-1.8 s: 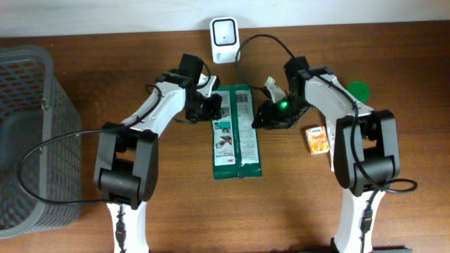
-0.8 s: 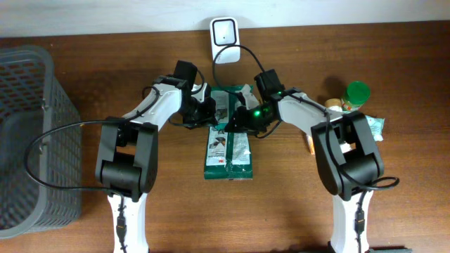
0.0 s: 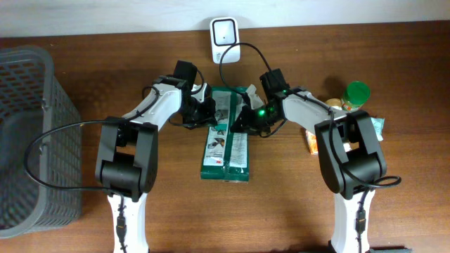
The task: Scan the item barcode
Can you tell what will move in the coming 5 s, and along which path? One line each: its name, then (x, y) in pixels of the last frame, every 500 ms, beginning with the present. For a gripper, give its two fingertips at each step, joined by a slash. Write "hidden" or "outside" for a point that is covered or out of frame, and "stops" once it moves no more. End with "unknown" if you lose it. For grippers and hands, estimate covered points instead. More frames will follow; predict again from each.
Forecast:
green flat packet: (227, 134) (225, 138) (227, 135) (231, 139) (231, 138) (238, 121) (244, 104) (255, 67) (262, 31) (255, 32) (248, 23)
robot's left gripper: (217, 124)/(217, 124) (217, 124)/(217, 124) (217, 124)/(217, 124) (220, 130)/(220, 130) (218, 127)/(218, 127) (164, 115)/(164, 115) (146, 118)/(175, 113) stops
robot's right gripper: (232, 131)/(234, 131) (232, 147)/(238, 149) (232, 133)/(236, 134) (242, 136)/(246, 139) (235, 132)/(235, 132) (240, 131)/(241, 131) (234, 115)/(234, 115) (261, 41)/(261, 41) (256, 32)/(256, 32) (252, 36)/(252, 36) (259, 45)/(259, 45)

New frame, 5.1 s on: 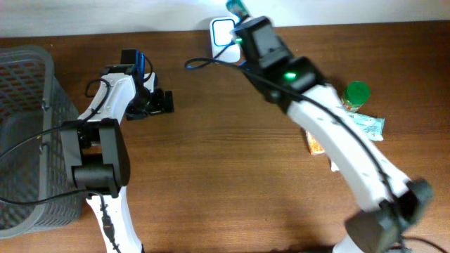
green flat packet: (246, 21) (279, 55) (313, 89) (346, 124) (338, 126) stops
robot's right gripper: (266, 53)/(266, 53) (353, 102)/(353, 102) (336, 117)/(338, 117) (322, 110)/(354, 109) (357, 118)/(406, 110) (354, 119)/(402, 113) (345, 190)/(391, 181) (322, 141)/(366, 130) (308, 157)/(345, 147) stops

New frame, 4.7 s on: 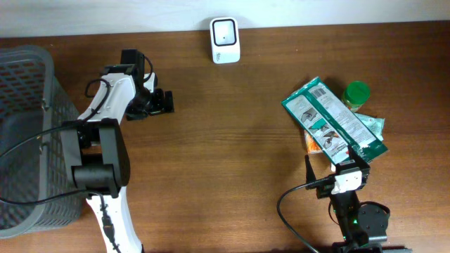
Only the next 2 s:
robot's left gripper: (145, 117)/(173, 112) (114, 65)/(152, 63) (103, 129)/(147, 136) (115, 157)/(153, 164) (114, 157)/(153, 164)

